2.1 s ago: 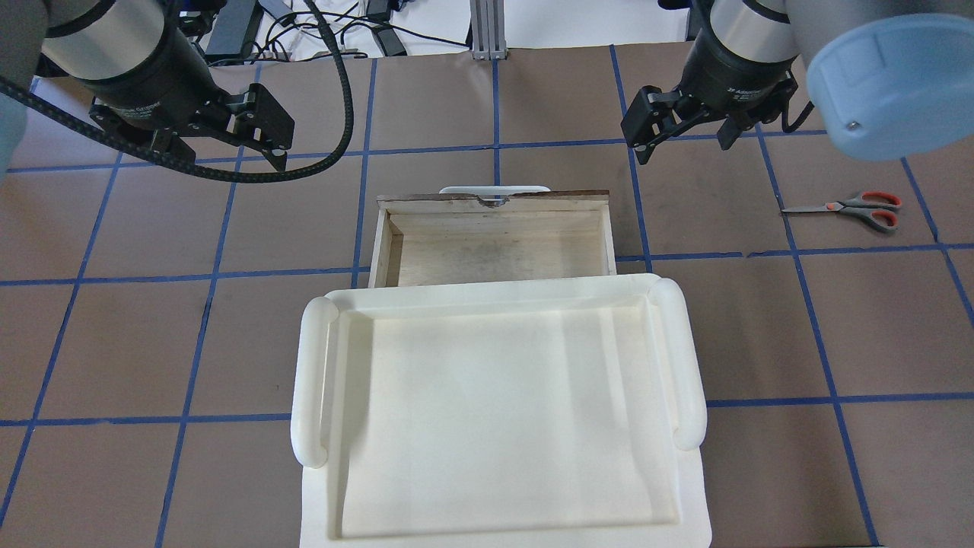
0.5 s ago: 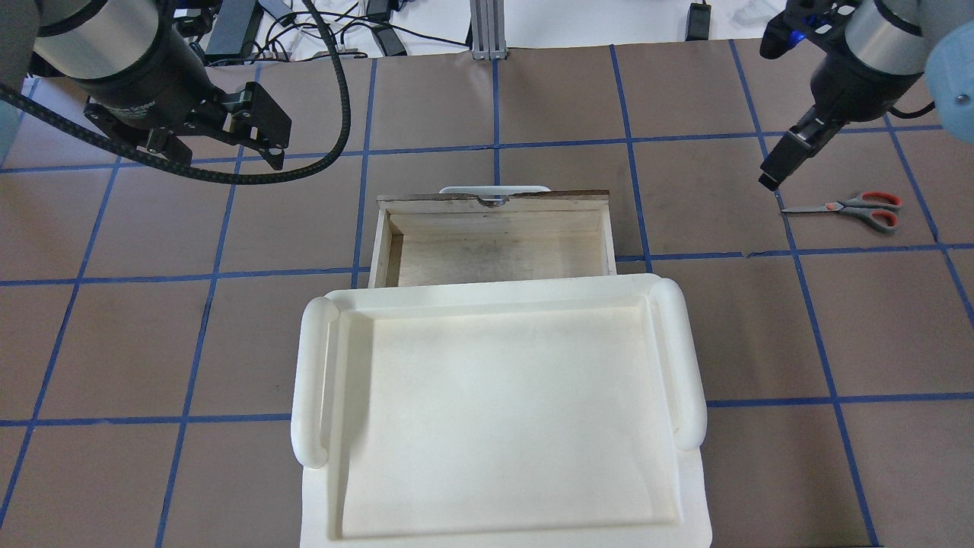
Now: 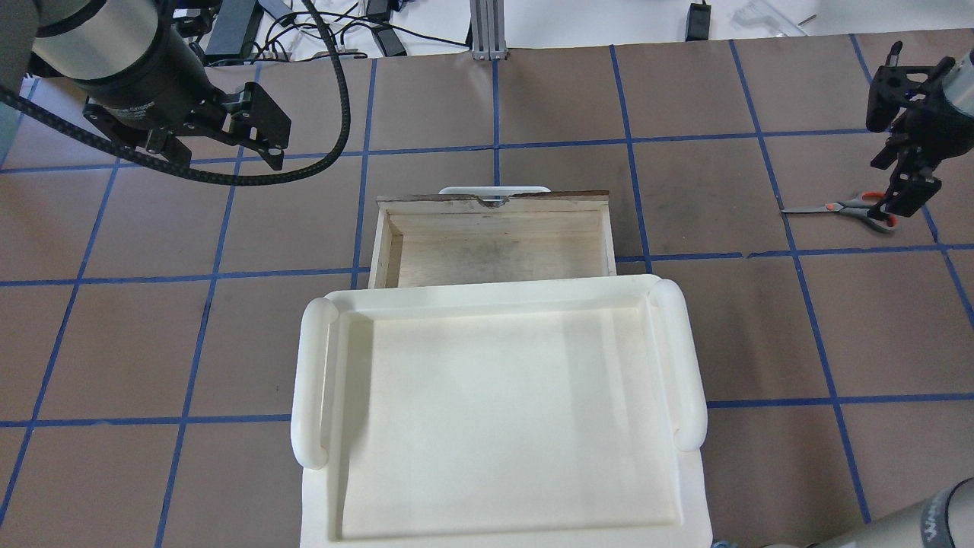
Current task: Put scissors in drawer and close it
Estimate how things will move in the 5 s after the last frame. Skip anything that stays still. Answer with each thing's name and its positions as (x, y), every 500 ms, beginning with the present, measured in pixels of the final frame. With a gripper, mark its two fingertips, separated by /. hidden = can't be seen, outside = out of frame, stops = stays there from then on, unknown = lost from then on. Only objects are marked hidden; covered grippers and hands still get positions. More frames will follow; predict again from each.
orange and grey scissors: (852, 210) (852, 210) (852, 210) (852, 210) (852, 210) (853, 210) (858, 207) (864, 170) (781, 162) (655, 182) (540, 202)
robot's right gripper: (871, 212)/(876, 165) (886, 213)/(869, 165) (869, 223)/(845, 179) (865, 226)/(844, 183) (859, 229)/(840, 190) (855, 225)/(842, 198) (857, 213)/(850, 197) (863, 178)/(857, 160) (796, 144)/(792, 124) (662, 157)/(661, 136) (546, 216)/(545, 194)

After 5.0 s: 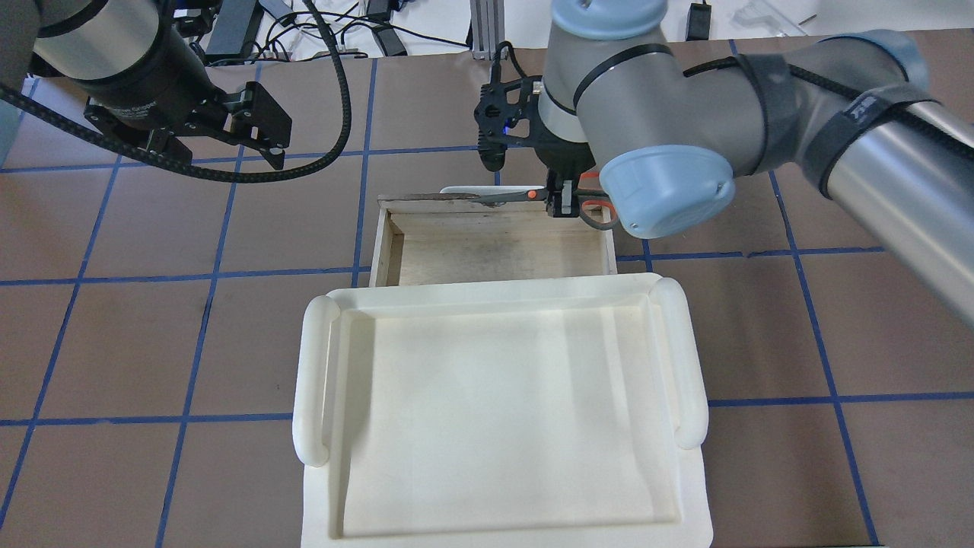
orange and grey scissors: (542, 199) (524, 226) (508, 251) (503, 264) (502, 270) stops
robot's left gripper: (193, 165)/(278, 162) (192, 165)/(278, 162) (192, 165)/(277, 163) (193, 161)/(278, 159) (194, 159)/(279, 156) (196, 164)/(280, 156) (205, 175)/(289, 161) (214, 185)/(296, 172) (255, 182)/(334, 175) (293, 182)/(366, 177) (350, 155)/(416, 145)
robot's right gripper: (553, 209)/(553, 187) (514, 247)/(514, 225) (508, 262)/(509, 240) (504, 278)/(505, 257) (501, 285)/(501, 265) (498, 288)/(499, 268) (494, 289)/(497, 240) (510, 239)/(515, 177) (611, 187)/(628, 123) (674, 155)/(733, 111) (663, 158)/(743, 147)

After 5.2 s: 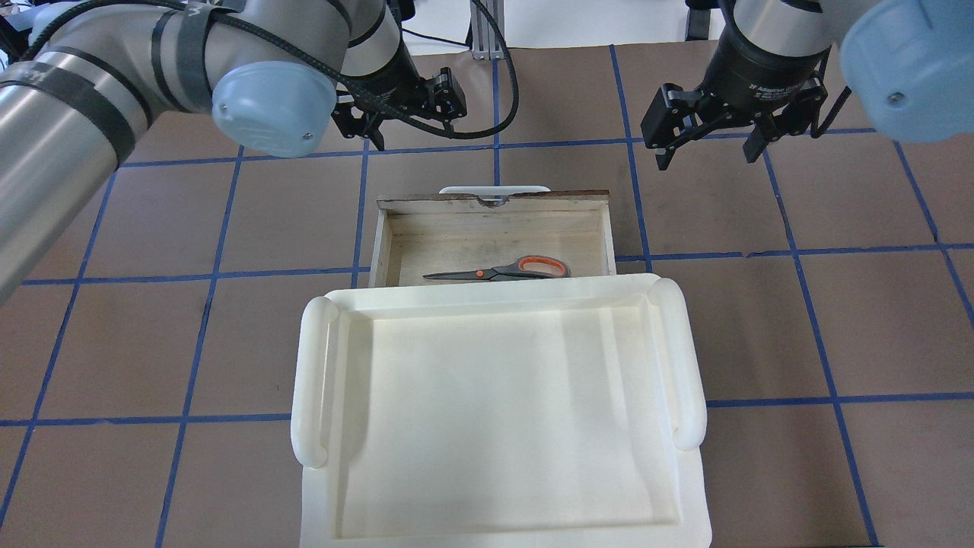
wooden drawer with white handle: (493, 242) (493, 242) (493, 242) (493, 242) (493, 242) (493, 242) (493, 243) (493, 245) (491, 249) (489, 256) (486, 272)
robot's left gripper: (385, 145)/(449, 133) (432, 145)/(492, 137) (455, 153)/(511, 149) (461, 170)/(515, 169) (464, 181)/(517, 180) (470, 195)/(522, 193) (475, 207)/(527, 207) (478, 209)/(532, 209) (485, 204)/(541, 201) (483, 201)/(540, 198) (476, 217)/(535, 214)
robot's right gripper: (663, 163)/(744, 156) (663, 166)/(745, 161) (686, 161)/(768, 160) (712, 155)/(794, 156) (714, 158)/(797, 159) (714, 161)/(796, 161) (717, 166)/(801, 166) stops

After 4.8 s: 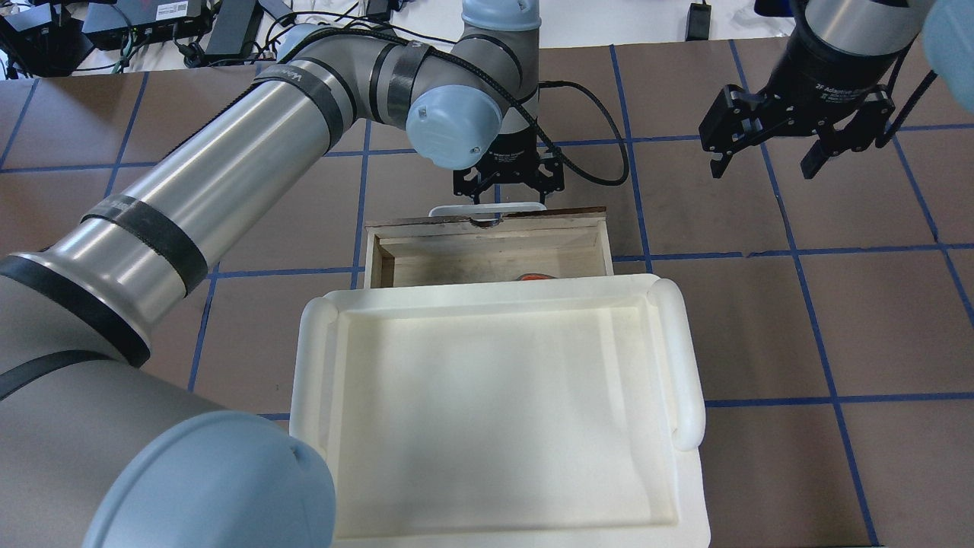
wooden drawer with white handle: (489, 262) (487, 295) (490, 324) hidden hidden hidden hidden hidden hidden hidden hidden
robot's left gripper: (480, 209)/(538, 206) (467, 236)/(528, 233) (453, 274)/(518, 272) (452, 295)/(519, 294) (445, 310)/(514, 310) (446, 295)/(514, 294) (420, 218)/(494, 213) (382, 186)/(466, 177) (335, 190)/(422, 177) (244, 159)/(332, 148) (228, 155)/(316, 143)
robot's right gripper: (718, 171)/(802, 172) (716, 172)/(800, 173) (716, 172)/(800, 173) (714, 173)/(797, 174) (713, 175)/(796, 176) (713, 175)/(796, 176) (713, 175)/(796, 176) (711, 172)/(795, 174) (684, 175)/(769, 176) (671, 177)/(757, 179) (671, 177)/(757, 179)

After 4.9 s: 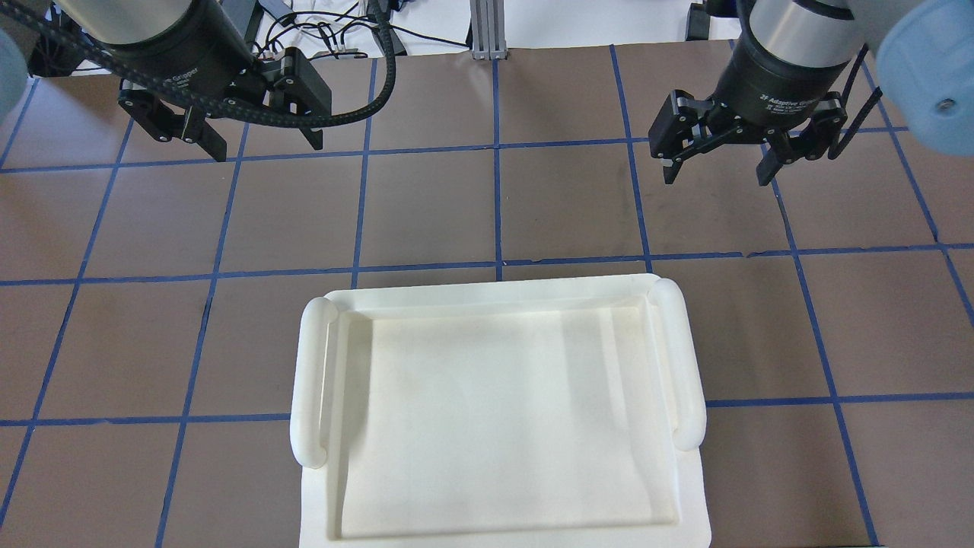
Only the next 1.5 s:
robot's left gripper: (229, 155)/(317, 143) (219, 138)/(307, 126) (217, 135)/(303, 128) (210, 141)/(296, 138)

